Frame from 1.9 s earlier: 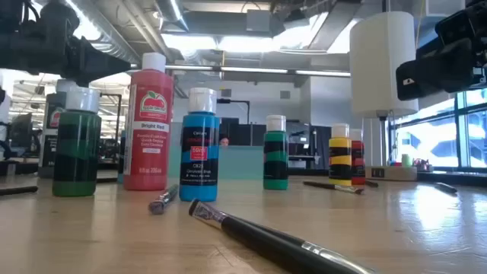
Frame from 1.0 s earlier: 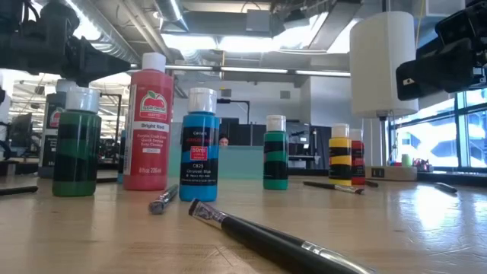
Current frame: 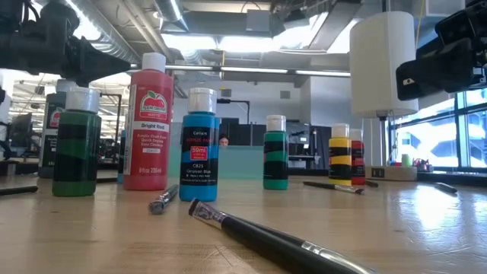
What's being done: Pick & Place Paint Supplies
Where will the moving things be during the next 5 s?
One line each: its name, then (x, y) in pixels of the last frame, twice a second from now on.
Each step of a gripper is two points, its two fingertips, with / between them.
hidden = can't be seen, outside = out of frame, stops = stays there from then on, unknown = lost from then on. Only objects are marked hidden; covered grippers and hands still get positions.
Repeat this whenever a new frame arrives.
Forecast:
robot's left gripper: (130, 67)/(130, 67) (130, 67)/(130, 67) (130, 67)/(130, 67) (130, 67)/(130, 67) (130, 67)/(130, 67) (130, 67)/(130, 67) (130, 67)/(130, 67) (129, 45)/(129, 44) outside outside outside
robot's right gripper: (403, 66)/(402, 66) (403, 66)/(402, 66) (403, 66)/(402, 66) (403, 66)/(402, 66) (403, 66)/(402, 66) (405, 54)/(404, 55) (403, 32)/(402, 32) (394, 35)/(394, 35) (410, 39)/(409, 40) (396, 50)/(395, 50) (373, 60)/(373, 60)

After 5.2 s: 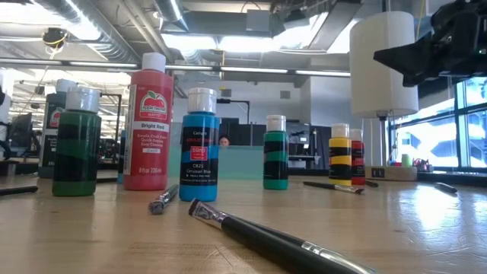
robot's left gripper: outside (83, 15)/(80, 4) (85, 37)/(80, 24) (69, 55)/(58, 50) (67, 58)/(61, 52) (70, 74)/(76, 71) (63, 83)/(68, 80) (63, 84)/(68, 79) (65, 83)/(69, 78) (71, 84)/(74, 78) (69, 86)/(73, 82)

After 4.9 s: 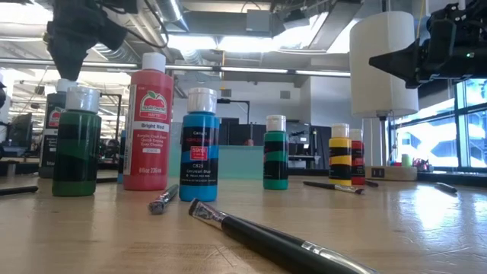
black paint bottle: (61, 132) (61, 132) (62, 132) (64, 132) (67, 129) (87, 111) (155, 82) hidden hidden hidden hidden
robot's left gripper: (68, 85)/(73, 81) (66, 88)/(71, 84) (61, 98)/(65, 95) (64, 99)/(66, 97) (62, 98)/(61, 95) (82, 70)/(81, 66) (151, 41)/(151, 38) (194, 60)/(194, 59) (195, 96)/(197, 95) (190, 112)/(193, 111) (189, 120)/(193, 119)
robot's right gripper: (368, 61)/(368, 61) (368, 61)/(368, 62) (368, 63)/(368, 64) (368, 63)/(368, 64) (368, 63)/(368, 64) (368, 62)/(368, 62) (368, 63)/(368, 63) (368, 65)/(368, 65) (367, 67)/(367, 67) (367, 74)/(367, 74) (366, 75)/(367, 76)

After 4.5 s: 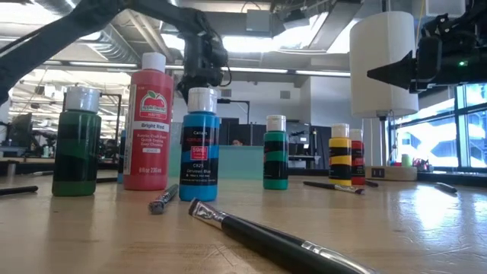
robot's left gripper: (190, 112)/(193, 111) (189, 120)/(193, 119) (187, 119)/(191, 117) (195, 98)/(200, 96) (201, 35)/(206, 28) outside outside outside outside outside outside
robot's right gripper: (367, 74)/(367, 74) (366, 75)/(367, 76) (366, 76)/(366, 76) (366, 76)/(366, 77) (370, 61)/(369, 61) (374, 54)/(367, 65) (390, 46)/(370, 73) (365, 43)/(353, 63) (365, 84)/(373, 102) (356, 141)/(374, 150) (353, 166)/(373, 173)

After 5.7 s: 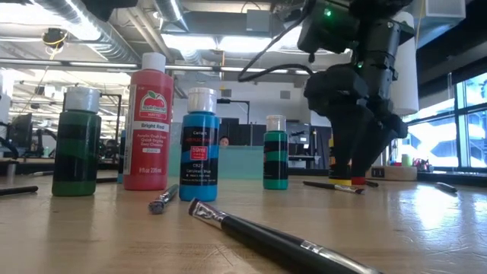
thin black paintbrush: (333, 186) (333, 186) (335, 186) (336, 186) (337, 186) (335, 185) (331, 175) (308, 139) (264, 85) (232, 65) (204, 48)
robot's left gripper: (137, 2)/outside (134, 6)/outside (133, 6)/outside (132, 7)/outside (131, 9)/outside (131, 11)/outside (131, 11)/outside (128, 17)/(117, 5) (135, 33)/(124, 25) (165, 2)/(161, 7) outside/(168, 13)
robot's right gripper: (339, 169)/(357, 176) (338, 185)/(355, 189) (359, 190)/(375, 189) (362, 190)/(373, 189) (366, 190)/(370, 190) (363, 189)/(363, 189) (355, 175)/(355, 175) (347, 141)/(347, 141) (283, 89)/(283, 89) (231, 59)/(231, 59) (229, 59)/(229, 59)

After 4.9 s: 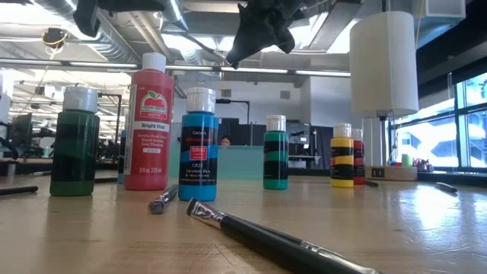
thin black paintbrush: (205, 49) (198, 45) (198, 46) (198, 48) (198, 49) (188, 44) (178, 40) (167, 35) (157, 27) (146, 19) (138, 13)
robot's left gripper: outside/(166, 8) (190, 11)/(185, 28) (193, 13)/(188, 30) (186, 29)/(179, 45) (194, 45)/(188, 58) (191, 49)/(190, 51) (188, 46)/(187, 48) (176, 39)/(176, 41) (168, 8)/(169, 9) (149, 9)/(150, 8) (144, 31)/(144, 30)
robot's right gripper: (231, 61)/(231, 61) (224, 54)/(224, 54) (225, 55)/(225, 55) (225, 55)/(225, 55) (225, 55)/(225, 55) (224, 55)/(224, 55) (224, 55)/(226, 56) (238, 63)/(243, 68) (256, 94)/(260, 96) (258, 102)/(262, 102) (251, 99)/(255, 99)

